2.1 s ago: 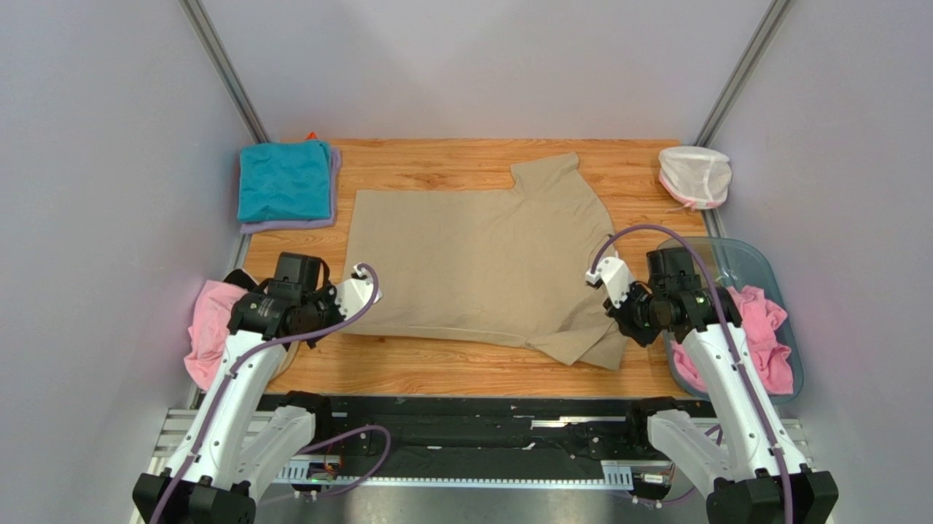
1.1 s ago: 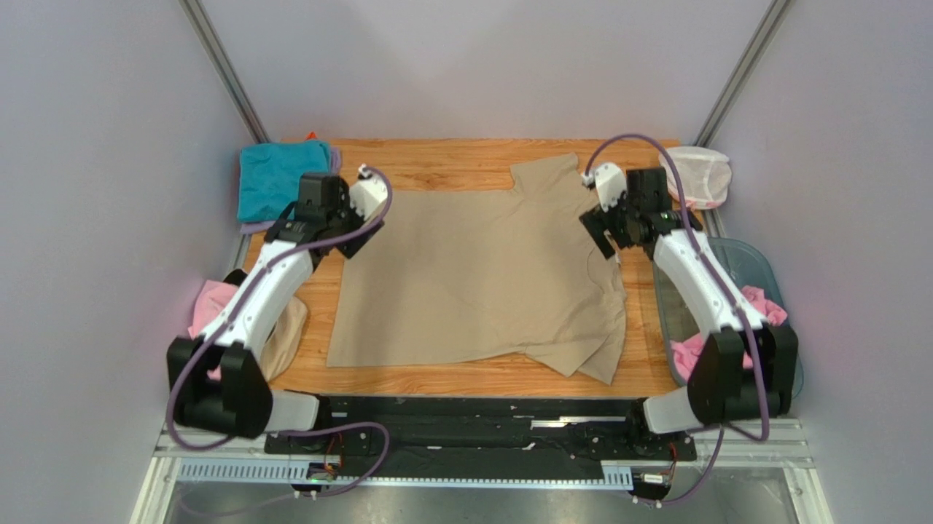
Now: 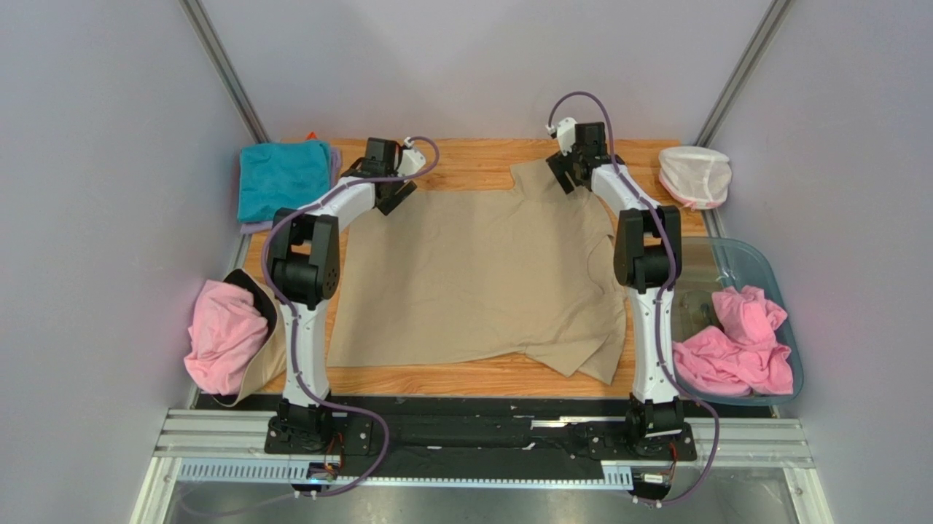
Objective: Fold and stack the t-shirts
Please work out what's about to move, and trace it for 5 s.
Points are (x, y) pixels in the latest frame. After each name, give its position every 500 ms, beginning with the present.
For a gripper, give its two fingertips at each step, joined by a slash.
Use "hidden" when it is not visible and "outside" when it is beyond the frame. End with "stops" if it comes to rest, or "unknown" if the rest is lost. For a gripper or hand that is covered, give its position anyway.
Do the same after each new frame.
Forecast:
tan t-shirt: (484, 274) (484, 271) (484, 261) (484, 251) (484, 243) stops
robot's left gripper: (365, 182)/(385, 203) (364, 180)/(382, 202) (367, 167)/(384, 189) (368, 160)/(384, 181) (371, 147)/(386, 168) (370, 141)/(385, 161) (363, 131)/(383, 155) (353, 149)/(377, 175) (355, 236)/(378, 266) (358, 243)/(380, 273) (356, 249)/(379, 279)
robot's right gripper: (571, 183)/(598, 166) (575, 179)/(600, 161) (579, 172)/(603, 153) (581, 165)/(604, 146) (581, 161)/(605, 141) (582, 155)/(606, 133) (586, 151)/(613, 128) (598, 199)/(623, 173) (605, 300)/(624, 275) (600, 322)/(613, 302) (601, 315)/(612, 297)

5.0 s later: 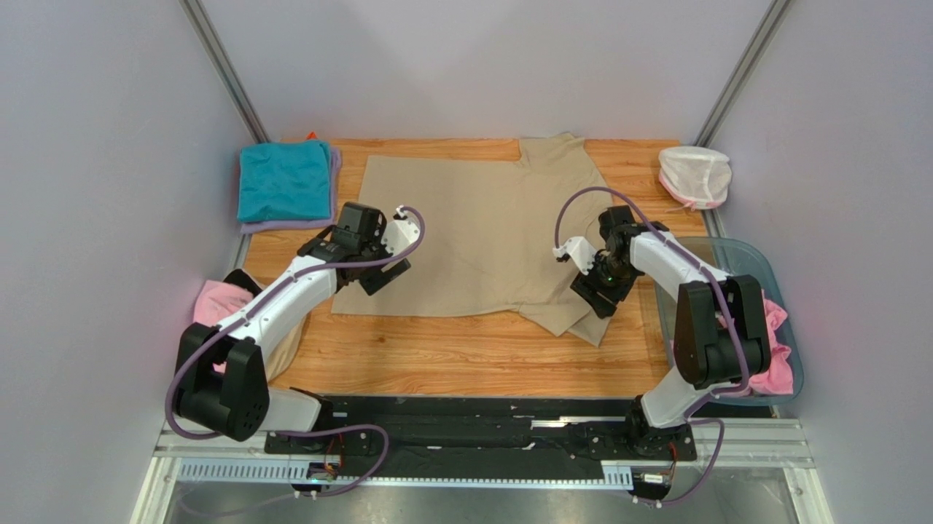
robot's left gripper: (356, 249)/(378, 279) (356, 250)/(378, 280) (355, 254)/(376, 284) (355, 253)/(376, 283) (348, 275)/(363, 307) (335, 278)/(346, 311) (333, 291)/(341, 322) (334, 301)/(337, 312) (335, 301)/(338, 313) (336, 302)/(340, 322) (338, 309)/(338, 309)
robot's right gripper: (601, 316)/(612, 298) (602, 313)/(611, 297) (604, 306)/(604, 306) (608, 297)/(608, 297) (607, 309)/(607, 309) (605, 318)/(605, 318) (599, 339)/(599, 339) stops

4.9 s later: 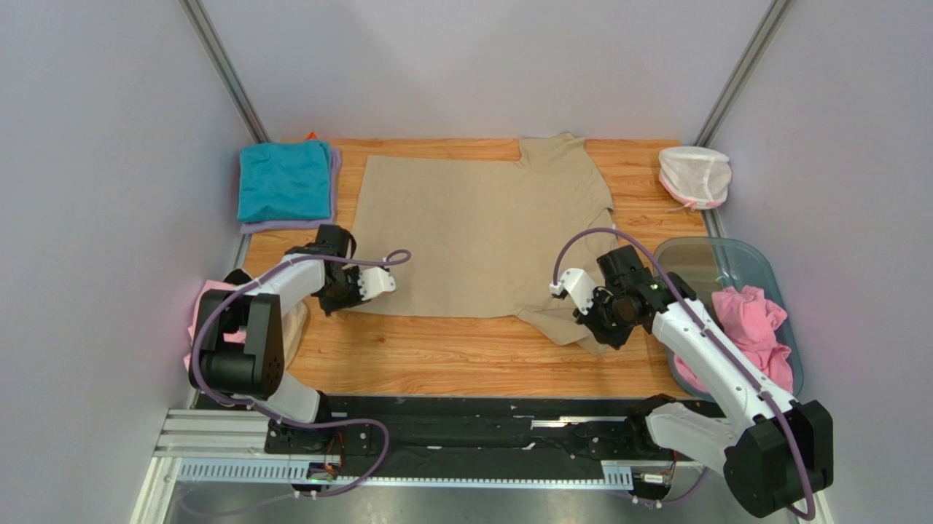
tan t-shirt: (484, 237) (484, 236) (486, 231) (487, 223) (487, 218) stops
robot's left gripper: (338, 309)/(338, 309) (339, 305)/(339, 305) (340, 286)/(340, 286) (343, 268)/(343, 268) (348, 235)/(348, 235) (350, 238)/(350, 238) (350, 235)/(350, 235) (352, 233)/(352, 233) (353, 234)/(353, 234) (353, 229)/(353, 229) (350, 224)/(352, 227)
robot's right gripper: (599, 341)/(599, 341) (601, 315)/(601, 315) (596, 272)/(596, 272) (593, 230)/(593, 230) (595, 215)/(595, 215) (588, 208)/(588, 208) (593, 202)/(593, 202) (594, 203)/(594, 203) (591, 206)/(591, 206) (595, 206)/(595, 206) (594, 208)/(603, 197)

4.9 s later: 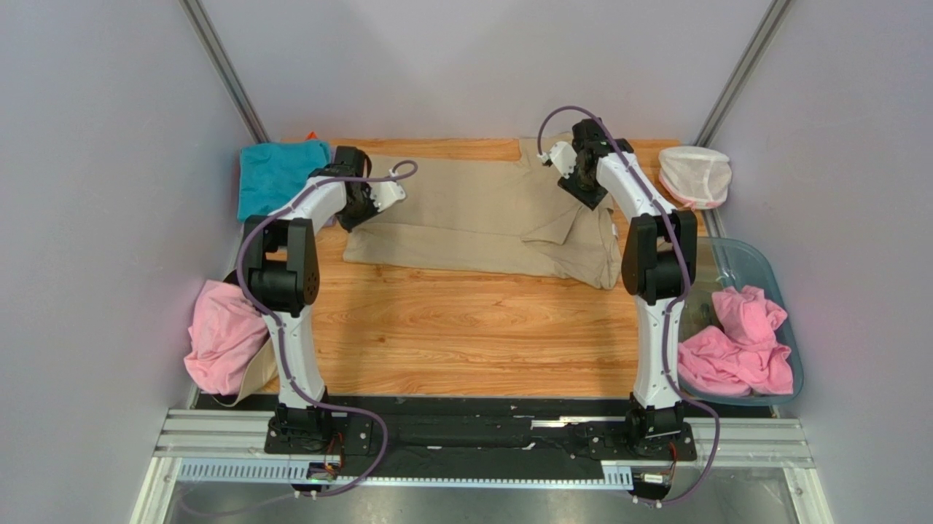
robot's left gripper: (351, 225)/(352, 227) (345, 220)/(355, 240) (343, 219)/(355, 241) (343, 219)/(355, 242) (343, 219)/(355, 241) (343, 219)/(355, 242) (343, 219)/(355, 242) (342, 219)/(355, 242) (342, 218)/(355, 242) (341, 219)/(354, 243) (334, 213)/(353, 241)
robot's right gripper: (595, 207)/(602, 198) (586, 230)/(598, 216) (564, 234)/(578, 216) (557, 239)/(569, 223) (555, 242)/(566, 227) (554, 246)/(563, 234) (559, 241)/(559, 241) (555, 215)/(555, 215) (544, 220)/(550, 210) (542, 235)/(559, 206) (551, 237)/(571, 205)

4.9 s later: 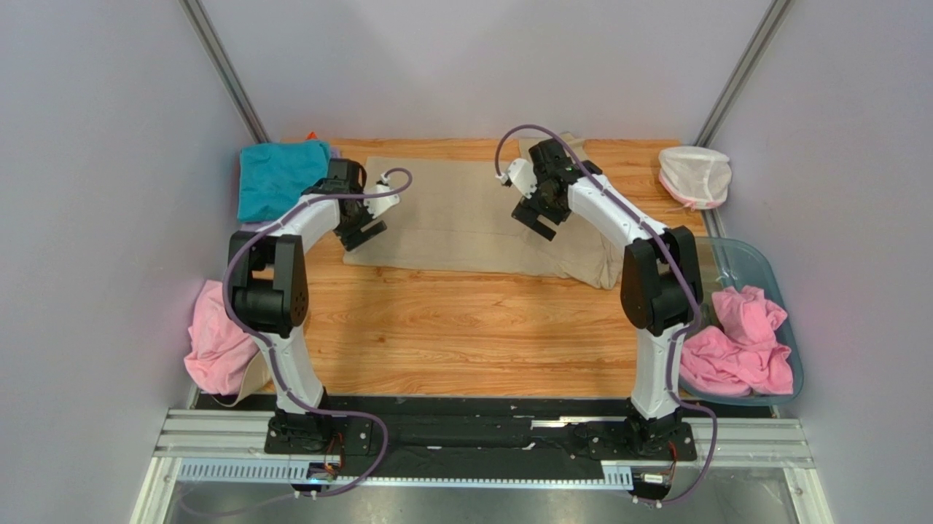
tan t-shirt: (487, 214) (487, 214) (487, 214) (487, 216) (486, 228) (481, 255) (480, 288) (480, 298) stops
robot's left gripper: (335, 216)/(353, 243) (342, 213)/(362, 240) (364, 214)/(382, 241) (363, 218)/(381, 245) (357, 230)/(375, 258) (350, 258)/(367, 289) (344, 295)/(359, 327) (341, 293)/(359, 327) (349, 213)/(373, 246) (356, 216)/(376, 247) (359, 203)/(377, 234)
robot's right gripper: (549, 233)/(570, 201) (559, 245)/(580, 214) (564, 242)/(586, 212) (566, 253)/(587, 222) (566, 271)/(587, 239) (562, 300)/(581, 265) (563, 335)/(579, 298) (566, 329)/(584, 291) (569, 206)/(604, 184) (546, 201)/(577, 190) (549, 200)/(578, 191)

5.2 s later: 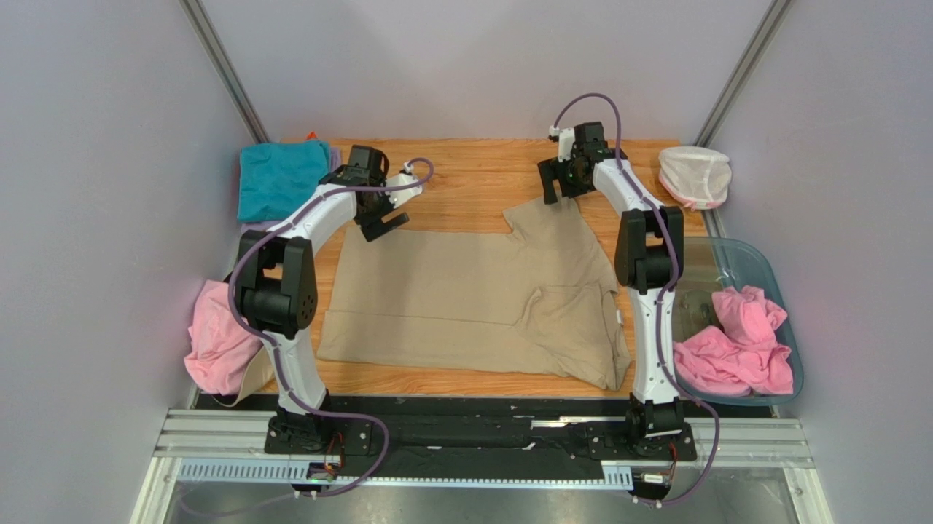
tan t-shirt: (480, 298) (480, 298) (480, 298) (480, 298) (480, 298) (480, 299) (479, 300) (478, 302) (477, 306) (477, 318) (477, 322)
robot's left gripper: (358, 203)/(375, 233) (356, 203)/(372, 233) (346, 209)/(363, 235) (350, 221)/(363, 242) (353, 229)/(360, 241) (354, 237)/(354, 237) (349, 236)/(349, 236) (346, 234)/(346, 234) (344, 245)/(344, 245) (338, 269)/(338, 269) (336, 279)/(336, 279)
robot's right gripper: (547, 202)/(575, 193) (558, 197)/(560, 196) (560, 200)/(560, 200) (562, 206)/(562, 206) (560, 210)/(560, 210) (563, 215)/(563, 215) (572, 201)/(572, 201) (577, 225)/(577, 225) (583, 234)/(583, 234) (590, 264)/(590, 264) (592, 283)/(592, 283)

